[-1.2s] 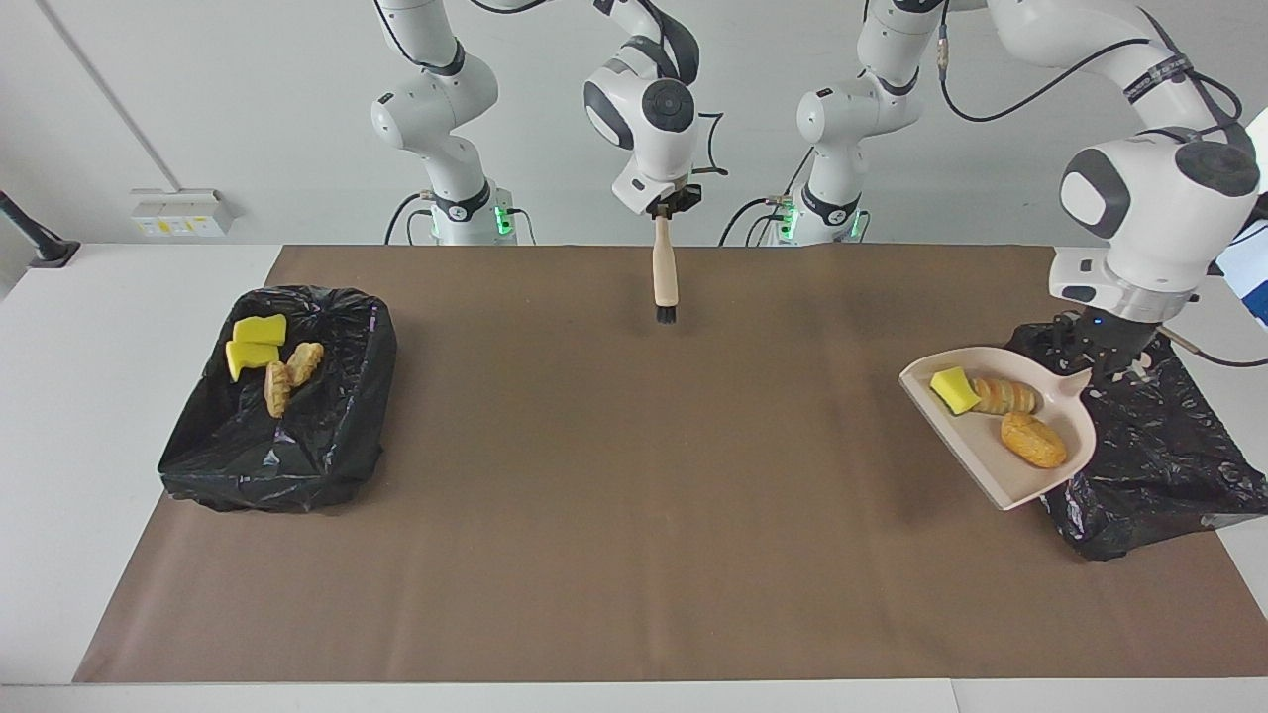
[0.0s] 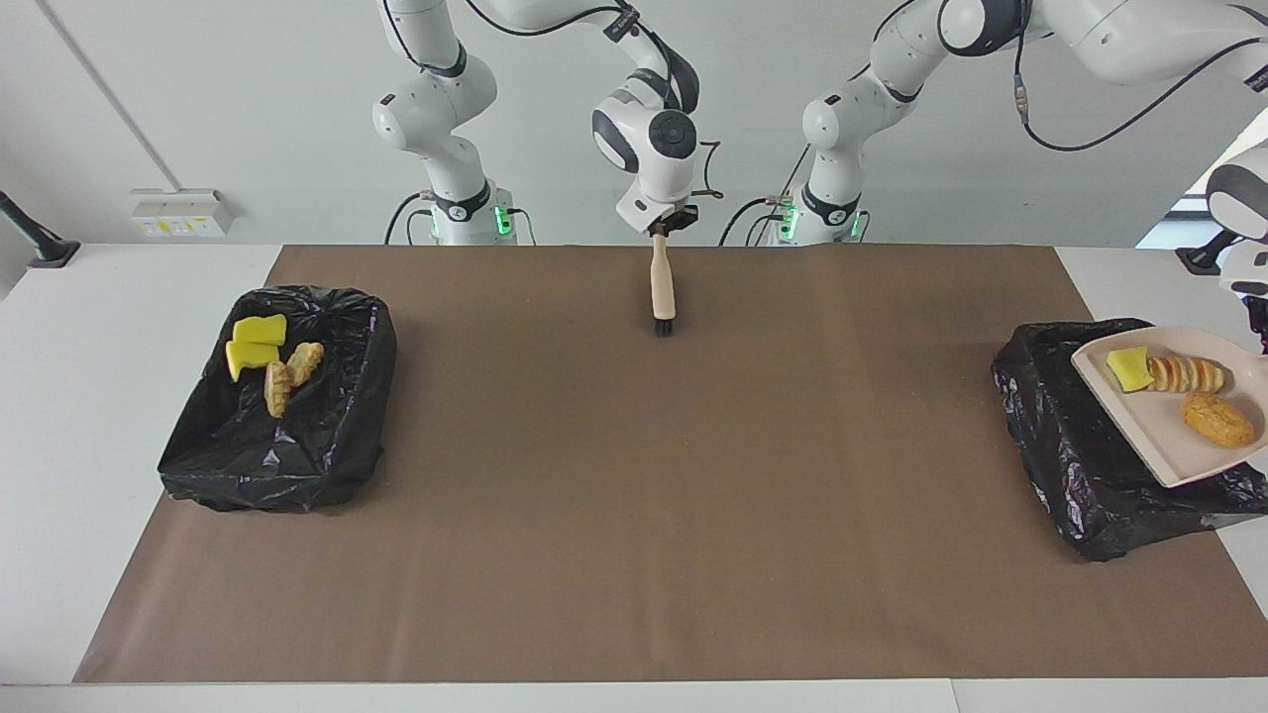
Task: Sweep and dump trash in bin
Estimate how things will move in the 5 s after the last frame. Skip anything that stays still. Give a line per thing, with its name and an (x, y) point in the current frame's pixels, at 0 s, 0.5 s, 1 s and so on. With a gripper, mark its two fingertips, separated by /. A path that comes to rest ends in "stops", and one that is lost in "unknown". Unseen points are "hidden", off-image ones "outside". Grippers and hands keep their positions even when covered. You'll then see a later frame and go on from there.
beige dustpan: (1179, 402) (1207, 391) (1240, 375) (1228, 355) (1219, 358) (955, 476) (817, 499) (697, 499) (658, 481) stops
yellow sponge piece: (1129, 368) (1152, 359) (1093, 362) (1080, 356) stops
striped croissant: (1185, 374) (1211, 365) (1137, 389) (1109, 404) stops
golden oval bread roll: (1218, 420) (1238, 410) (1148, 452) (1125, 456) stops
robot's left gripper: outside outside outside outside (1177, 361)/(1197, 379) (913, 429)/(932, 442) (771, 422)/(789, 431) (681, 437)/(700, 442) (650, 420)/(669, 421) (652, 413)/(678, 414) (674, 409)/(733, 413)
robot's right gripper: (653, 235)/(666, 235) (638, 237)/(681, 236) (622, 236)/(671, 235) (569, 225)/(622, 225) (488, 227)/(546, 226) (424, 226)/(486, 230) (363, 242)/(430, 246) (332, 246)/(399, 253) (310, 247)/(379, 250) stops

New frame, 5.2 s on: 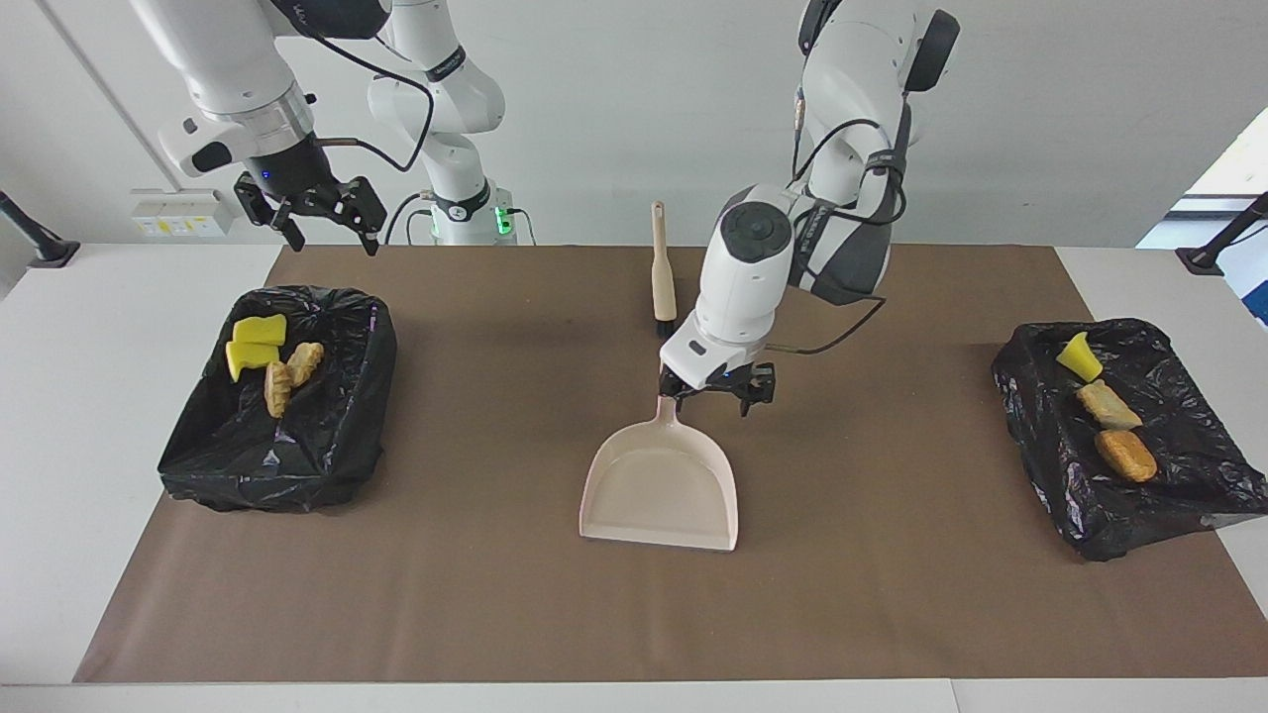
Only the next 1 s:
robot's left gripper: (719, 395)/(782, 399) (848, 307)/(917, 316) (896, 252)/(969, 262)
robot's right gripper: (290, 246)/(358, 252) (280, 245)/(346, 252) (318, 249)/(388, 251)

